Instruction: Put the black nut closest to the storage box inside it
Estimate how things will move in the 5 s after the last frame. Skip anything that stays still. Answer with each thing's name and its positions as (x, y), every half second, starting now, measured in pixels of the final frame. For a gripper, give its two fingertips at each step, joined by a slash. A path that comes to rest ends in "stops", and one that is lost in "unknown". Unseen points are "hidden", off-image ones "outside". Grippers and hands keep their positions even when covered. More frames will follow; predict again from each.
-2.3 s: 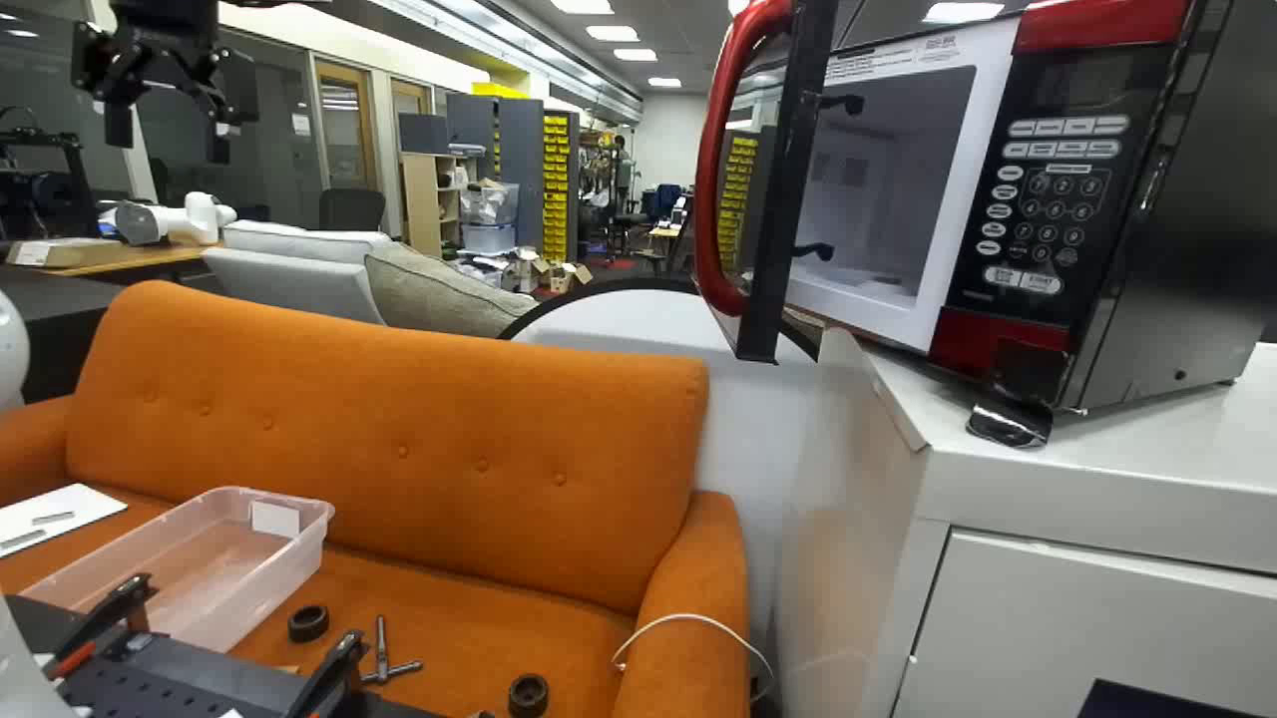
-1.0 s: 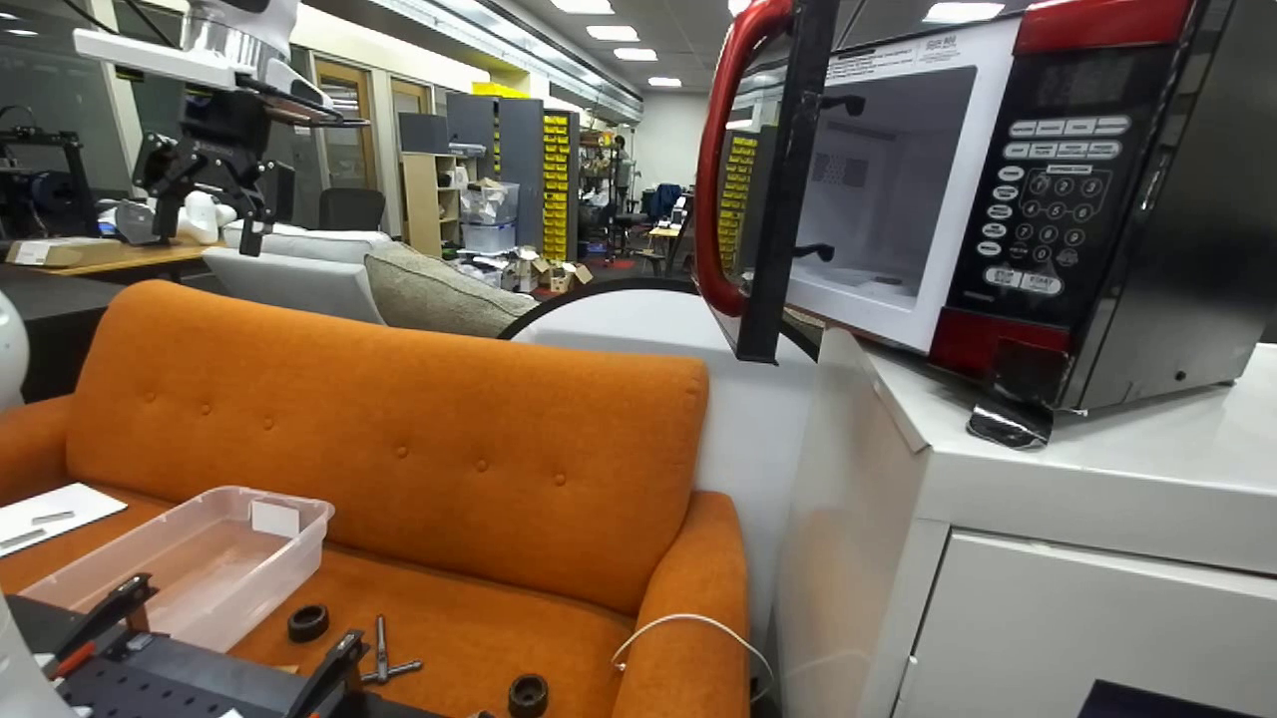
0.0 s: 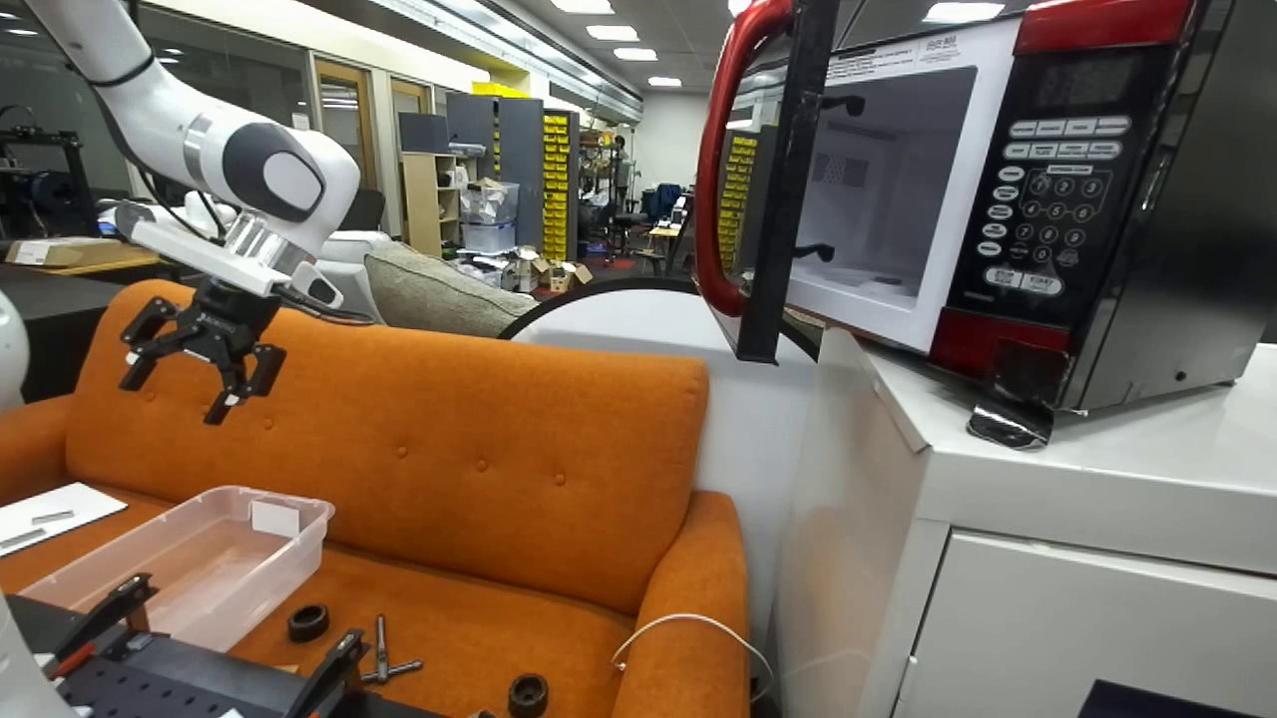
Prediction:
gripper: (207, 418)/(132, 386) (204, 429)/(129, 396) (218, 438)/(146, 407) (250, 490)/(188, 466) (253, 483)/(192, 459) (259, 485)/(196, 462) (293, 514)/(232, 497) (307, 548)/(247, 536) (309, 547)/(249, 536) (331, 563)/(273, 554) (332, 583)/(278, 572)

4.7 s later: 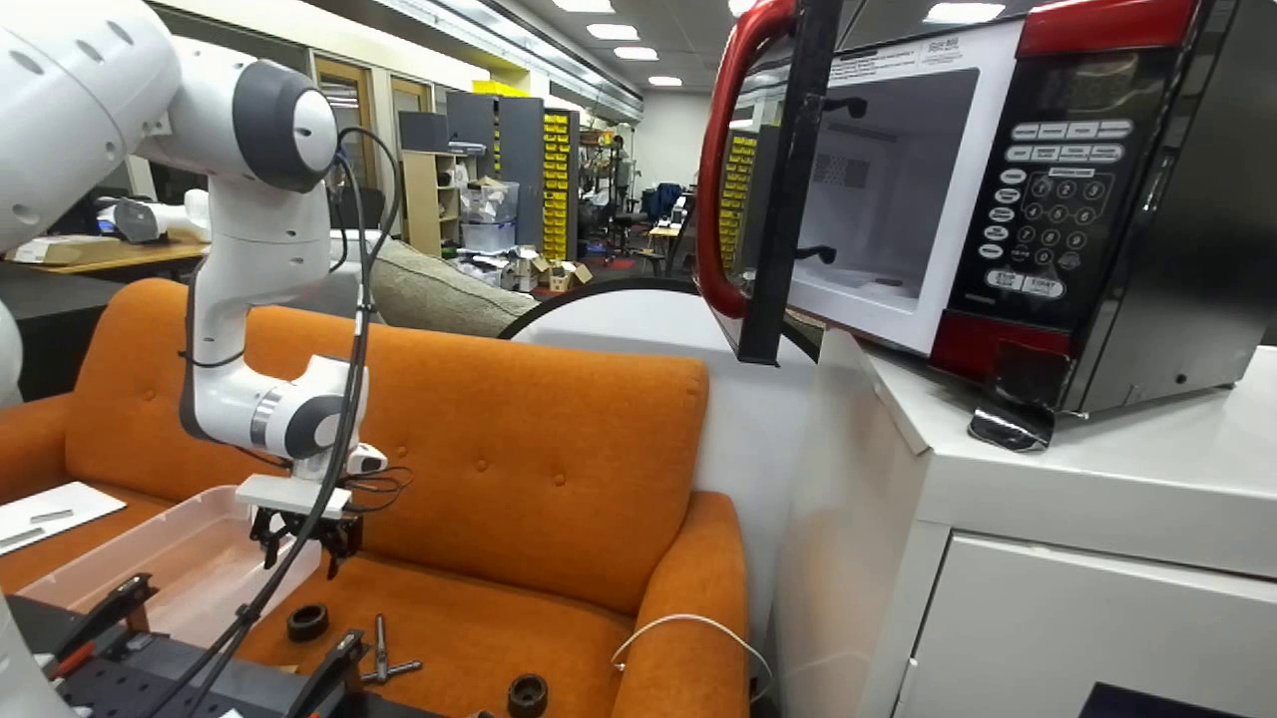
black ring-shaped nut: (307, 622) (307, 622) (307, 622) (307, 622) (307, 622) (305, 624) (319, 626) (325, 619) (303, 586) (280, 551) hidden
gripper: (327, 573)/(270, 563) (340, 586)/(287, 575) (339, 610)/(288, 598) (346, 614)/(296, 603) (351, 624)/(301, 614) (344, 631)/(302, 622) (333, 628)/(317, 625) (338, 619)/(324, 617) (345, 609)/(331, 607) (333, 553)/(318, 551) (225, 533)/(206, 531)

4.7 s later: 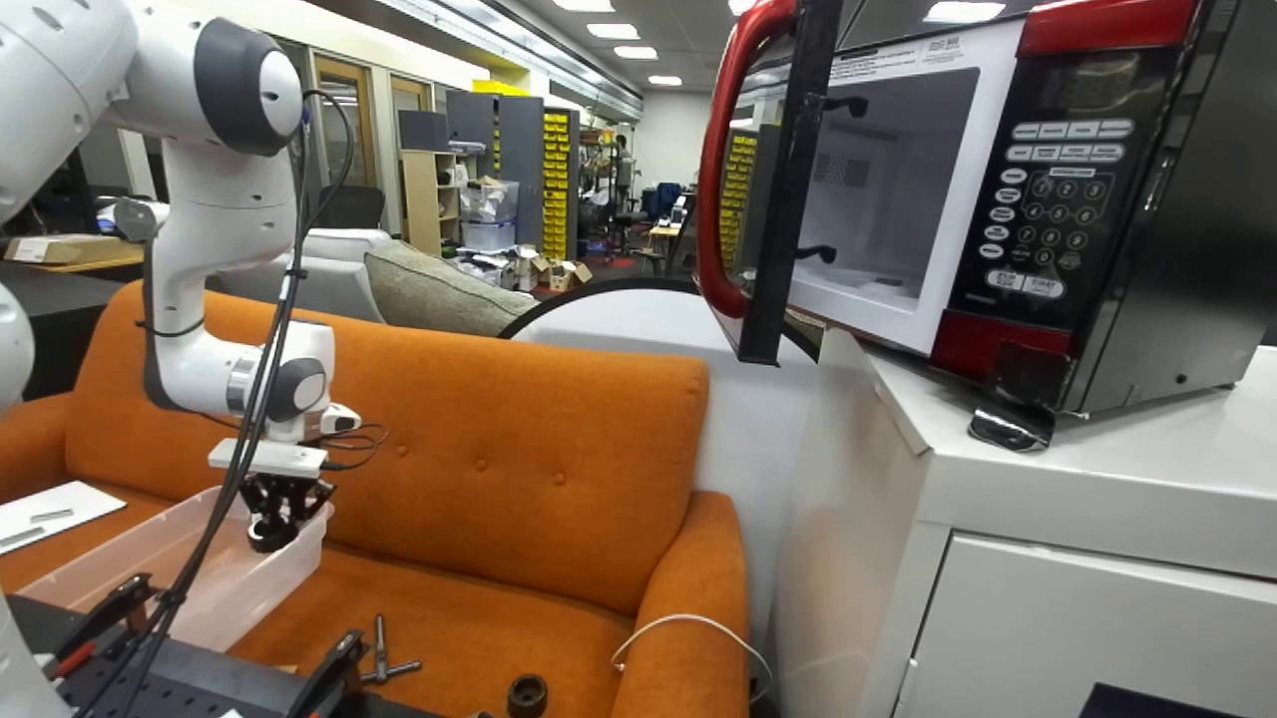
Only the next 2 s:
gripper: (293, 536)/(277, 534) (203, 537)/(183, 537) (199, 546)/(158, 547) (218, 530)/(146, 532) (216, 518)/(144, 521)

